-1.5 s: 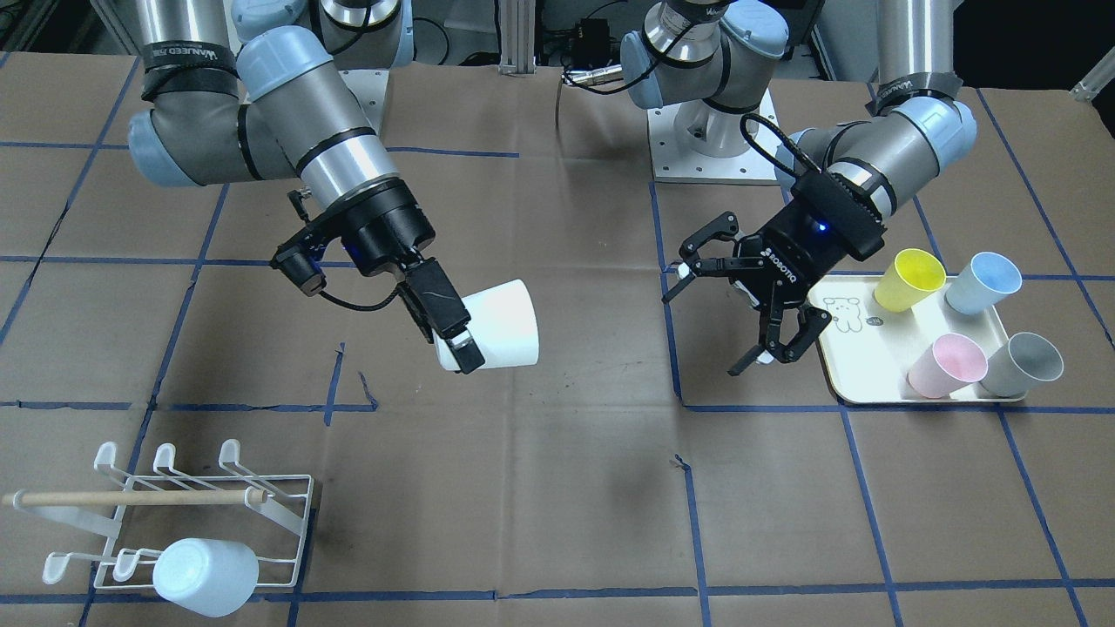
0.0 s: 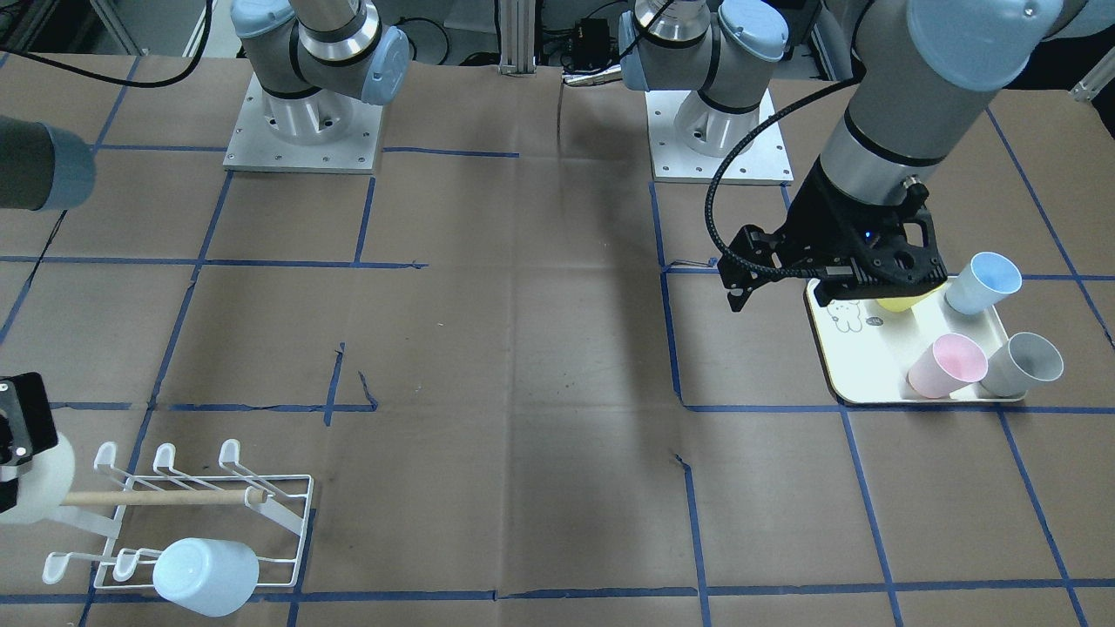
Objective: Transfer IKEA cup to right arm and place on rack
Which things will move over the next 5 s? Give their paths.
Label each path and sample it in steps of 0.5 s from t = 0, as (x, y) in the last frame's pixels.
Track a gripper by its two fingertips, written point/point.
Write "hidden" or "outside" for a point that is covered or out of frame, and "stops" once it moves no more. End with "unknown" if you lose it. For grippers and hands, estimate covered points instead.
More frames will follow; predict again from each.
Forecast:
white plastic cup: (33, 479) (0, 516) hidden (35, 563) (46, 563) (57, 564) (69, 568) (77, 570) (81, 572) stops
robot's left gripper: (816, 303)/(738, 307) (811, 260)/(732, 266) stops
robot's right gripper: (3, 519)/outside outside outside (28, 602)/outside (51, 600)/outside (63, 601)/outside (79, 588)/outside (57, 579)/outside (44, 496)/outside (140, 393)/(45, 400) (267, 316)/(175, 319)

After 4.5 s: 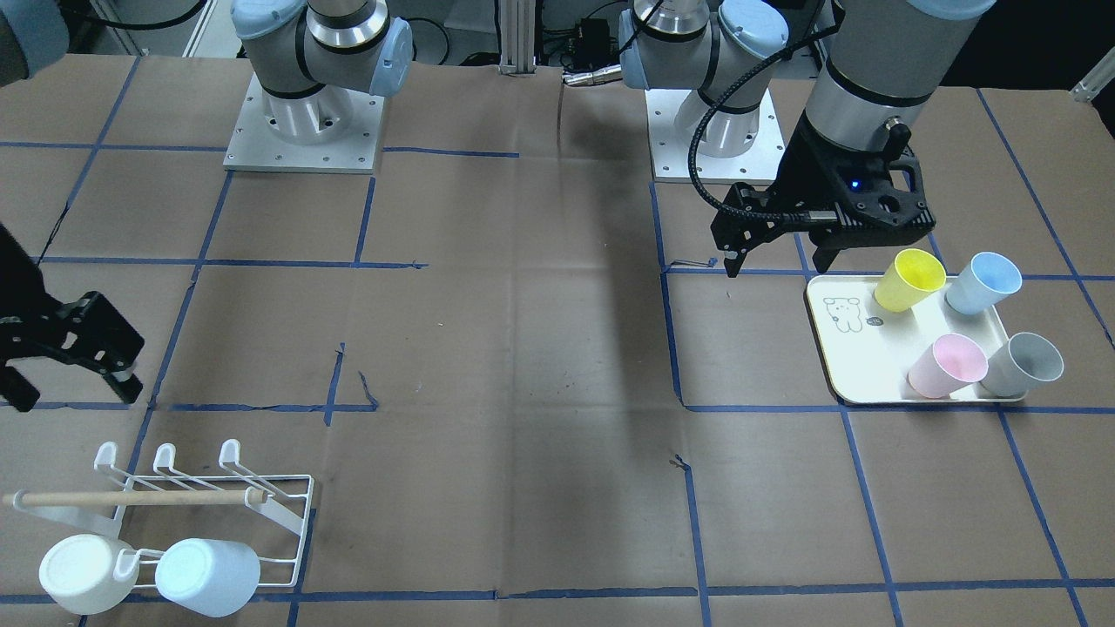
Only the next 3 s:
robot's right gripper: (130, 399)/(35, 408) (259, 324)/(166, 326) (294, 224)/(206, 222) (301, 189)/(212, 187) stops

